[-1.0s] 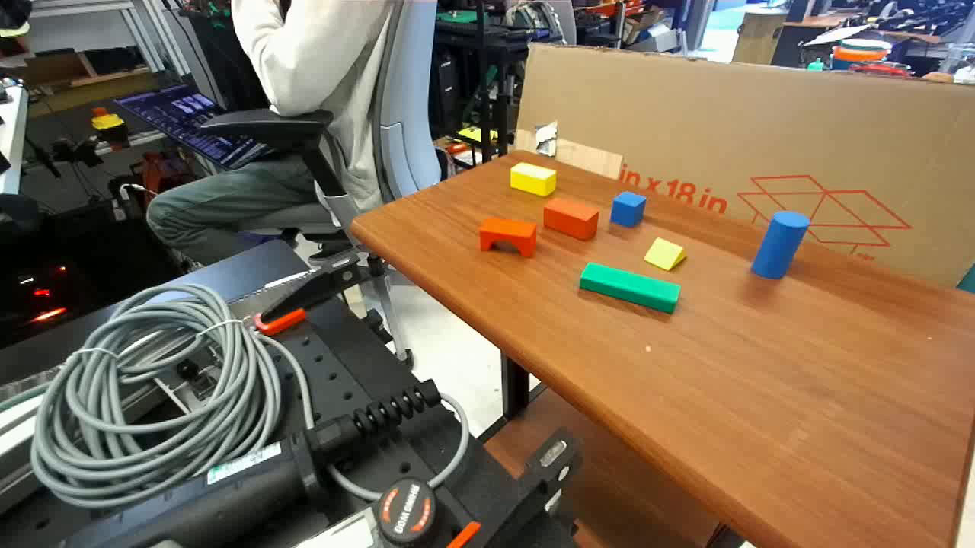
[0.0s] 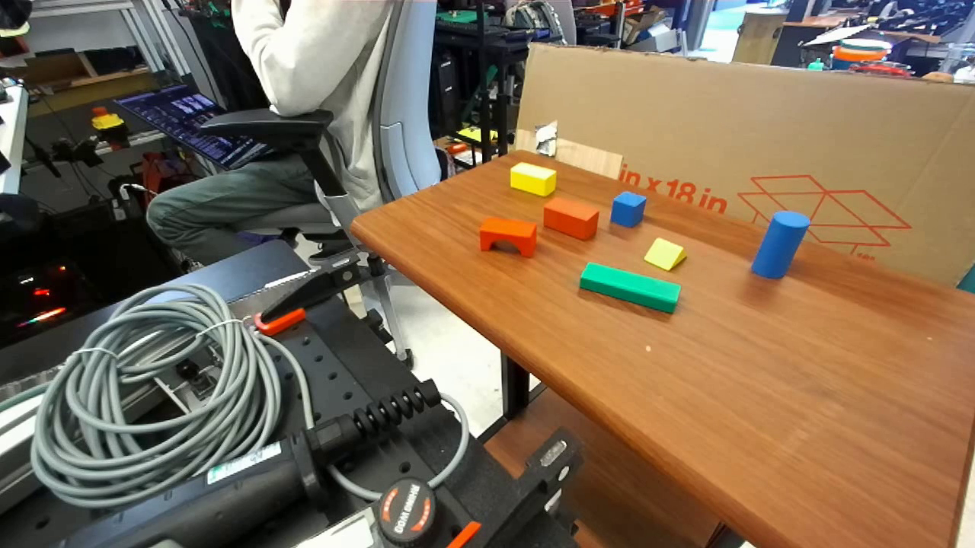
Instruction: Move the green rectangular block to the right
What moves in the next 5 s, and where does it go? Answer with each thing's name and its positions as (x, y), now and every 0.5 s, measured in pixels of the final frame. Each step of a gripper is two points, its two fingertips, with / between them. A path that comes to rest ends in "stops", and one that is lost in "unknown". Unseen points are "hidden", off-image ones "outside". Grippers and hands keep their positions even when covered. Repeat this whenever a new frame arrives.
green rectangular block: (629, 288) (629, 288) (629, 288) (629, 288) (629, 288) (629, 282) (617, 277) (651, 284) (718, 299) (785, 313) (819, 332)
gripper: outside outside (681, 173)/(587, 120) (650, 255)/(603, 195) (654, 300)/(625, 241) (649, 315)/(630, 266) (642, 294)/(632, 271) (652, 294)/(633, 268) (773, 285)/(739, 257) (827, 320)/(788, 293) (882, 378)/(832, 348)

